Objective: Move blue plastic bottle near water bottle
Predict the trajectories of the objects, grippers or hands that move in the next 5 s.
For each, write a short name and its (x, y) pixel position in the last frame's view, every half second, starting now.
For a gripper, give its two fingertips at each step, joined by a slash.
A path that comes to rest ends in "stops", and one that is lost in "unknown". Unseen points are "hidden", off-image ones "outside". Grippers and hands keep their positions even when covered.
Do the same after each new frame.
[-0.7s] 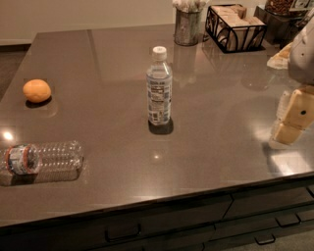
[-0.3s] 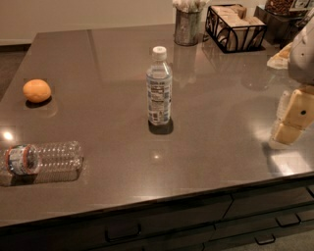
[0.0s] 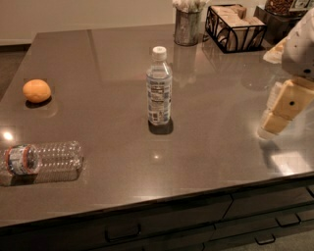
blue-labeled plastic bottle with white cap: (159, 90) (159, 90) (159, 90) (159, 90) (159, 90) (159, 89) (158, 87) (144, 85) (131, 83) (117, 82) (102, 84)
robot gripper: (263, 136)/(265, 58) (223, 115)/(235, 49) (196, 106)/(212, 47) (176, 104)/(192, 48) (156, 102)/(172, 49) (151, 96)/(162, 61) (149, 89)/(155, 72) (136, 87)/(142, 70) (123, 85)/(130, 68) (110, 85)/(116, 67) (94, 88)/(101, 70)

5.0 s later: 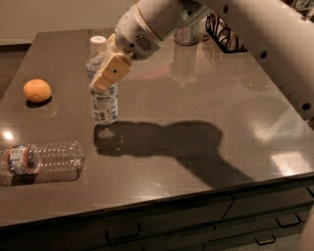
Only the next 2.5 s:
blue-labeled plastic bottle with white cap: (102, 84) (94, 90) (86, 96) (80, 101) (77, 104) (75, 106)
robot gripper: (94, 88)/(101, 70) (85, 93)/(93, 75) (77, 99)/(85, 81) (71, 104)/(78, 85) (68, 108)/(76, 89) (66, 110)/(74, 91)

